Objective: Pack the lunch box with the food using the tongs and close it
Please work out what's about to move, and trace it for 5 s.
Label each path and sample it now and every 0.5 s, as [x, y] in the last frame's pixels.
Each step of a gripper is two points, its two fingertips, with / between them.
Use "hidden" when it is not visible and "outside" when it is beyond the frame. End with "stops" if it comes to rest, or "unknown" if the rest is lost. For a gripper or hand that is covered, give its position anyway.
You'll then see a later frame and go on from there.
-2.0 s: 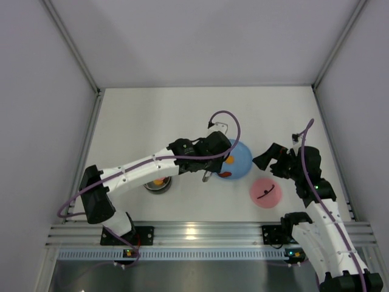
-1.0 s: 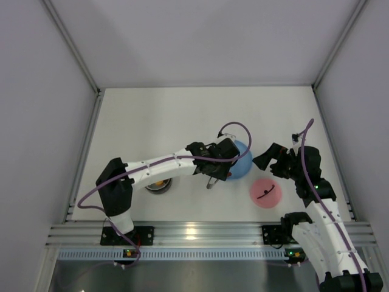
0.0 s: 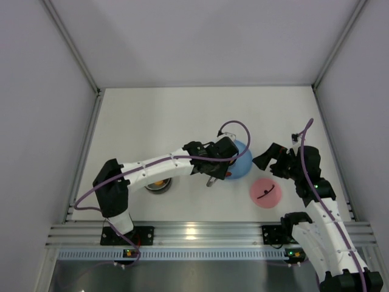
metal tongs: [221, 169] [217, 165] [181, 175] [152, 185] [148, 188] [154, 184] [190, 172] [209, 174] [213, 178] [212, 180] [212, 182]
orange food piece: hidden hidden hidden [163, 167] [157, 172] [156, 176] hidden hidden hidden hidden hidden
robot's left gripper: [216, 172]/[223, 175] [213, 167]/[220, 170] [178, 171]/[186, 172] [144, 190]/[153, 191] [141, 193]/[152, 192] [144, 188]/[156, 188] [186, 174]/[197, 177] [203, 176]/[213, 180] [204, 179]/[214, 184] [206, 182]/[215, 187] [206, 182]/[214, 187]

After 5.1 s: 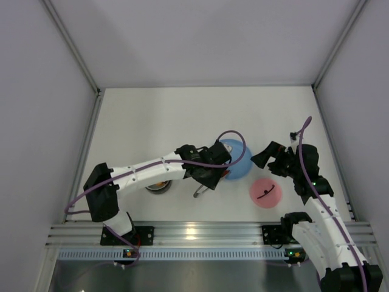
metal tongs: [212, 182] [212, 177] [212, 170] [180, 178] [149, 187] [152, 183] [157, 176] [191, 142] [198, 128] [196, 128] [199, 129]
red food piece: [224, 174] [223, 172] hidden hidden [163, 171] [164, 174] stops
robot's left gripper: [206, 182]/[214, 187] [209, 180]/[214, 183] [208, 171]/[214, 174] [167, 177]/[173, 179] [146, 191]/[152, 192] [142, 192]/[152, 191] [148, 182]/[160, 182] [182, 141]/[192, 141] [191, 133]/[202, 132] [188, 133]/[202, 132] [188, 131]/[203, 130]

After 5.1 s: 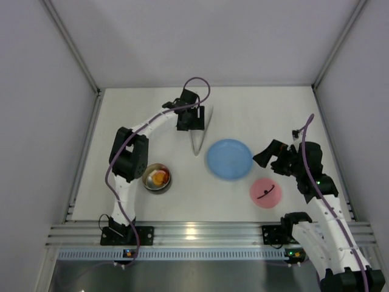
pink round lid: [266, 192] [266, 192] [266, 192] [266, 192] [265, 192] [263, 192] [260, 191] [243, 186] [195, 178] [157, 176] [153, 173]
robot's left gripper: [188, 129]/[203, 129] [226, 147]/[242, 155] [243, 178]/[258, 190] [256, 184]/[270, 196] [259, 188]/[268, 196] [259, 190]/[264, 194] [258, 191]/[258, 192] [246, 191]/[246, 192] [182, 182]/[183, 182] [155, 183]/[156, 183] [146, 180]/[147, 180]
robot's right gripper: [255, 157]/[270, 163] [263, 155]/[280, 163] [287, 151]/[306, 163] [288, 152]/[308, 166] [288, 152]/[308, 166] [287, 153]/[306, 166] [286, 153]/[306, 166] [284, 156]/[303, 168] [278, 157]/[297, 169] [271, 156]/[289, 166] [267, 158]/[285, 167]

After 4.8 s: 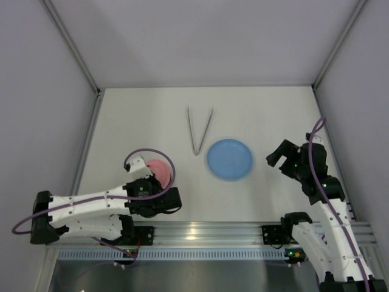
pink round lid: [156, 174] [149, 172] [154, 173] [155, 171] [157, 172] [156, 175] [157, 179] [163, 175] [175, 171] stops
round metal lunch box: [157, 178] [157, 178] hidden hidden hidden hidden [157, 181] [163, 178] [175, 174] stops
robot's left gripper: [153, 181]/[154, 181] [146, 178]/[147, 178] [154, 177]/[154, 177] [155, 175]/[156, 175] [158, 178]/[159, 178] [156, 181]/[157, 181] [154, 185]/[155, 184] [164, 181]/[166, 180] [180, 175]/[182, 173] [174, 174]/[183, 170] [165, 175]/[176, 171]

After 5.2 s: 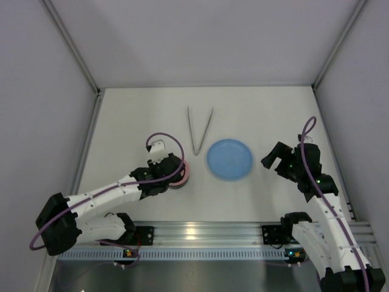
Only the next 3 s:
robot's left gripper: [165, 175]/[176, 171] [171, 170]/[181, 167] [172, 171]/[184, 167] [163, 174]/[178, 172] [162, 160]/[179, 159] [160, 139]/[184, 140] [162, 133]/[187, 136]
robot's right gripper: [263, 160]/[280, 169] [262, 161]/[279, 170] [262, 161]/[279, 170] [262, 161]/[279, 170] [260, 161]/[278, 169] [261, 149]/[278, 153] [259, 137]/[277, 141]

